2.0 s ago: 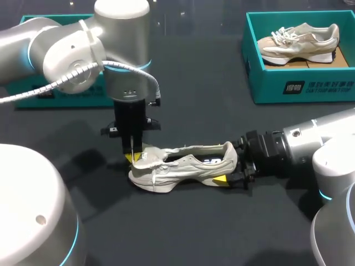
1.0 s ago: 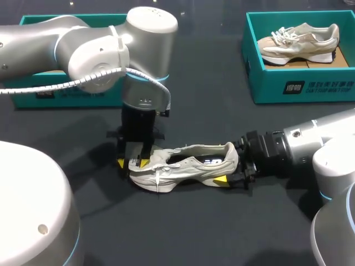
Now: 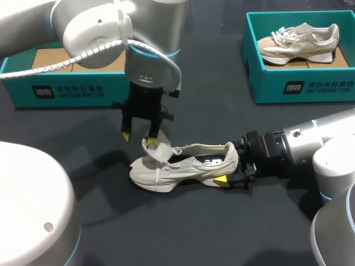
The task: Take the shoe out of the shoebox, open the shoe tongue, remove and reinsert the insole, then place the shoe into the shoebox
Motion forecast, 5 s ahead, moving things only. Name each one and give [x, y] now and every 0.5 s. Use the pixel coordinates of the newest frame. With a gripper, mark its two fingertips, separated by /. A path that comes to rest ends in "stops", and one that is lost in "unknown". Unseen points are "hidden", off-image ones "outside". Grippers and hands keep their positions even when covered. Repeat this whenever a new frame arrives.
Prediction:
robot's left gripper: [130, 140]/[146, 143] [150, 123]/[166, 129] [170, 116]/[180, 124] [188, 120]/[188, 120] [190, 133]/[190, 133] [199, 143]/[199, 143] [203, 147]/[203, 147] [204, 151]/[204, 151] [204, 160]/[204, 160] [200, 167]/[200, 167] [193, 172]/[193, 172]

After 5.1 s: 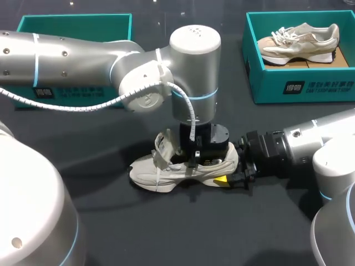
blue and black insole: [189, 166] [189, 167] [189, 166] [188, 164] [187, 162] [187, 159] [187, 156] [188, 152] [196, 151] [201, 151] [201, 151]
robot's left gripper: [193, 173]/[193, 174] [193, 170]/[193, 180] [192, 168]/[193, 174] [192, 166]/[192, 167] [189, 163]/[189, 164] [184, 157]/[184, 157] [194, 152]/[194, 152] [187, 147]/[187, 148] [204, 145]/[204, 145] [207, 140]/[209, 151] [210, 141]/[213, 154]

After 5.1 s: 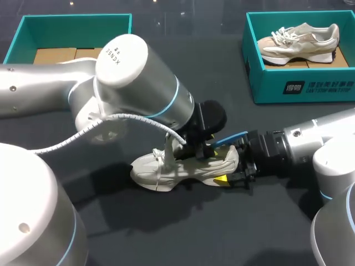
blue and black insole: [201, 151] [201, 151] [202, 150] [212, 141] [221, 121] [220, 114] [212, 98] [202, 81] [192, 64] [185, 56] [180, 56]
robot's left gripper: [211, 141]/[214, 155] [214, 141]/[218, 154] [219, 144]/[220, 147] [226, 138]/[227, 139] [241, 120]/[241, 121] [235, 116]/[235, 117] [241, 76]/[241, 77] [218, 60]/[218, 61] [205, 43]/[205, 44] [200, 27]/[200, 28] [194, 30]/[194, 30]

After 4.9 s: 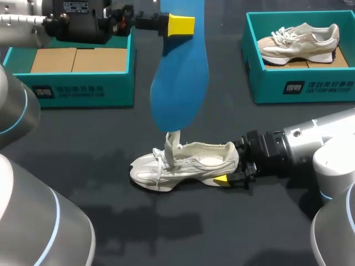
blue and black insole: [181, 51] [177, 71] [171, 84] [169, 88] stops
robot's left gripper: [194, 25]/[194, 26] [190, 52]/[190, 52] [182, 64]/[182, 65] [179, 69]/[179, 69] stops
robot's right gripper: [215, 180]/[211, 158] [215, 180]/[211, 158] [215, 180]/[211, 158] [215, 180]/[211, 158] [218, 182]/[214, 157] [227, 183]/[223, 159] [234, 182]/[230, 157] [241, 184]/[239, 160] [244, 182]/[243, 157] [228, 178]/[232, 153] [223, 176]/[225, 150]

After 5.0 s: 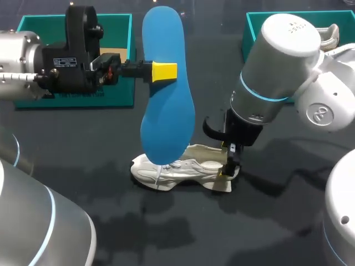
beige sneaker: [185, 167] [185, 167] [185, 167] [185, 167] [185, 167] [185, 167] [188, 164] [193, 161] [197, 157] stops
robot's right gripper: [223, 176]/[225, 150] [217, 170]/[219, 144] [207, 164]/[209, 138] [201, 163]/[204, 138] [197, 165]/[199, 147] [196, 158]/[197, 157] [198, 154]/[198, 154] [206, 153]/[206, 153] [204, 154]/[205, 153] [206, 157]/[208, 157] [210, 157]/[211, 157]

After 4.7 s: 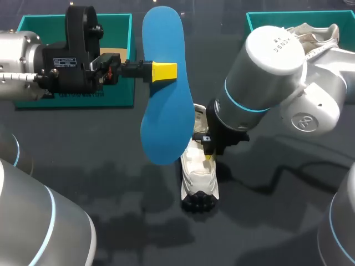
blue and black insole: [167, 89] [167, 89] [167, 89] [167, 89] [167, 89] [167, 89] [167, 88] [167, 86] [167, 84] [168, 81] [170, 73]
robot's left gripper: [177, 70]/[177, 70] [177, 70]/[177, 70] [177, 70]/[177, 70] [177, 70]/[177, 70] [177, 70]/[177, 70] [177, 70]/[177, 70] [177, 70]/[177, 70] [177, 70]/[177, 70] [177, 70]/[177, 70] [178, 70]/[178, 71] [183, 72]/[183, 75]
robot's right gripper: [207, 157]/[208, 157] [210, 159]/[211, 159] [210, 163]/[211, 163] [204, 164]/[213, 164] [199, 150]/[226, 154] [202, 135]/[227, 142] [215, 128]/[236, 138] [221, 110]/[236, 124] [227, 96]/[233, 117] [227, 88]/[232, 114] [229, 83]/[232, 110]

